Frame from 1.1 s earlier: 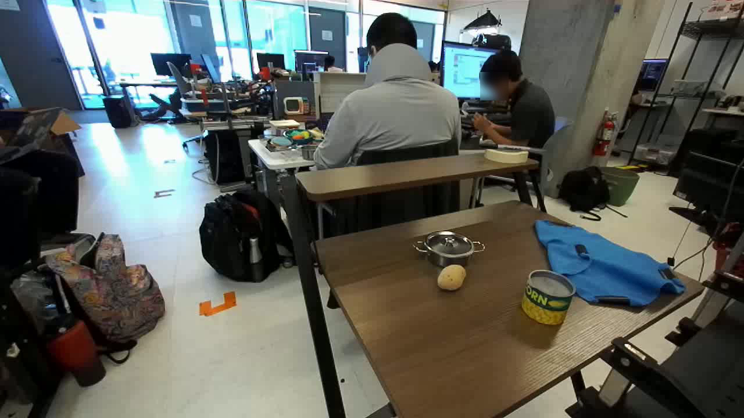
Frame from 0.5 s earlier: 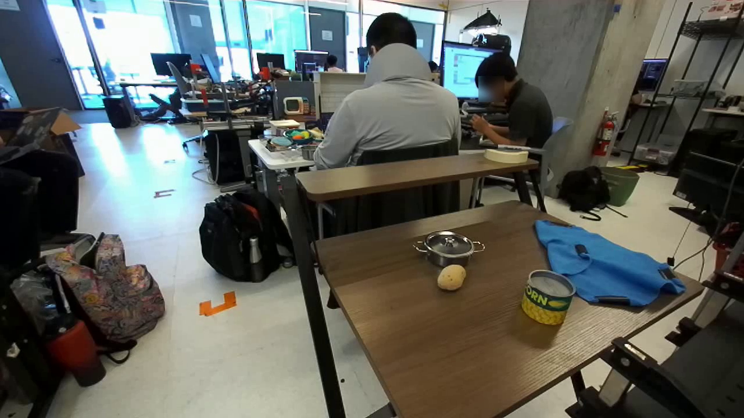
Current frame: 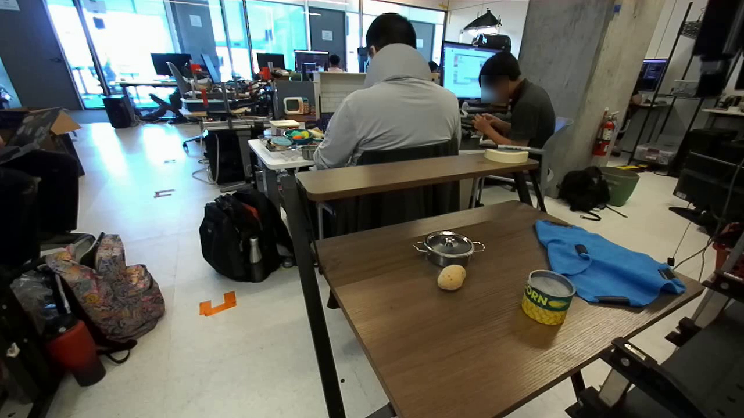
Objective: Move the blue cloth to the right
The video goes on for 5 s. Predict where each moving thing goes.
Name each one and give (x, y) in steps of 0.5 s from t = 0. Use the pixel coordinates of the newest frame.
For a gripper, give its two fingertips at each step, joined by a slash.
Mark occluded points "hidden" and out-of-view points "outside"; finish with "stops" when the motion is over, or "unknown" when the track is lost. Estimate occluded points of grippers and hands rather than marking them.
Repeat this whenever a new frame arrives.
blue cloth: (606, 266) (606, 266) (606, 266) (606, 266) (602, 265) (597, 265) (596, 265) (595, 265) (591, 264) (564, 259) (530, 254)
gripper: outside/(711, 93) (666, 174)/(627, 178) (625, 231)/(585, 234) (608, 250)/(569, 253) (580, 251)/(543, 253) (571, 247)/(534, 250) (578, 235)/(541, 237) (615, 243)/(576, 244) (611, 259)/(572, 258) (587, 254)/(547, 252) (550, 248)/(511, 246)

